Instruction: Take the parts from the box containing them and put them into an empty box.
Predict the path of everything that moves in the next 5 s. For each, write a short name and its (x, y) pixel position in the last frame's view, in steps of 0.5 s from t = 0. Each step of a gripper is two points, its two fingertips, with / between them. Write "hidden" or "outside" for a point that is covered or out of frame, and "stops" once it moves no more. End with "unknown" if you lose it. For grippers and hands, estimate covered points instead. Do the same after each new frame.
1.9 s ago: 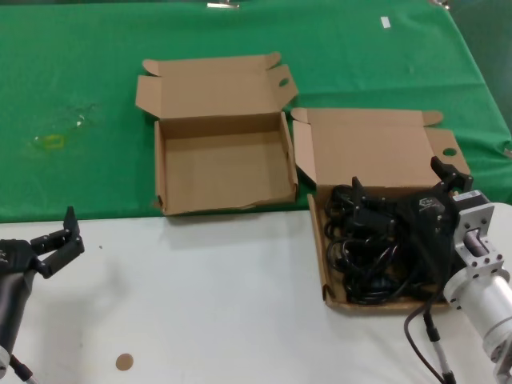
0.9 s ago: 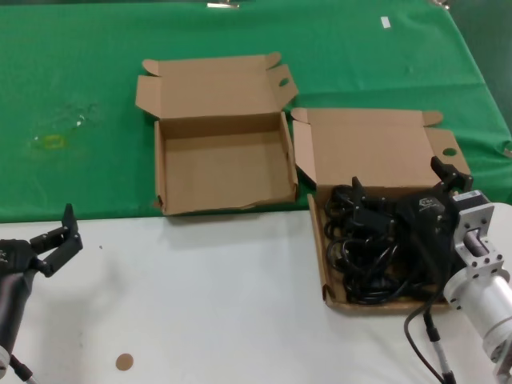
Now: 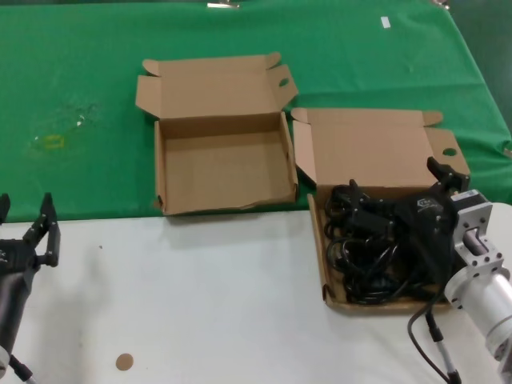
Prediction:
bundled black power cord: (383, 245) (383, 245) (383, 245) (383, 245) (383, 245) (383, 245) (384, 245) (384, 239) (384, 228) (340, 196) (281, 158)
robot's left gripper: (9, 203)/(51, 200) (22, 200)/(39, 198) (28, 199)/(34, 198) stops
robot's right gripper: (356, 185)/(431, 163) (354, 194)/(421, 152) (376, 216)/(425, 154) (400, 269)/(415, 190) (422, 275)/(417, 197) (413, 271)/(404, 205) (403, 263)/(396, 216) (400, 248)/(397, 230) (403, 238)/(400, 224) (369, 198)/(367, 184) (299, 166)/(297, 153)

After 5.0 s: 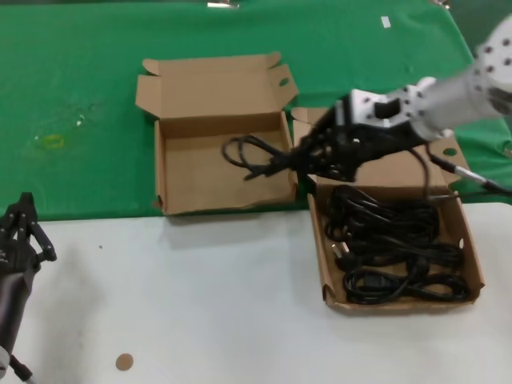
bundled black power cord: (281, 158) (232, 145) (210, 144) (214, 163) (216, 169) stops
robot's left gripper: (28, 199)/(34, 198) (28, 199)/(34, 198) (28, 199)/(34, 198) (28, 199)/(34, 198) (28, 199)/(34, 198) (27, 199)/(34, 198) (17, 201)/(44, 199) (2, 205)/(56, 201) outside/(69, 207) outside/(72, 208) outside/(72, 209)
robot's right gripper: (299, 166)/(297, 153) (246, 150)/(245, 137) (228, 151)/(227, 138) (237, 154)/(235, 136) (235, 154)/(233, 121) (232, 164)/(231, 108) (214, 177)/(230, 109) (219, 178)/(256, 115) (251, 175)/(305, 126) (306, 177)/(373, 144) (357, 182)/(432, 162)

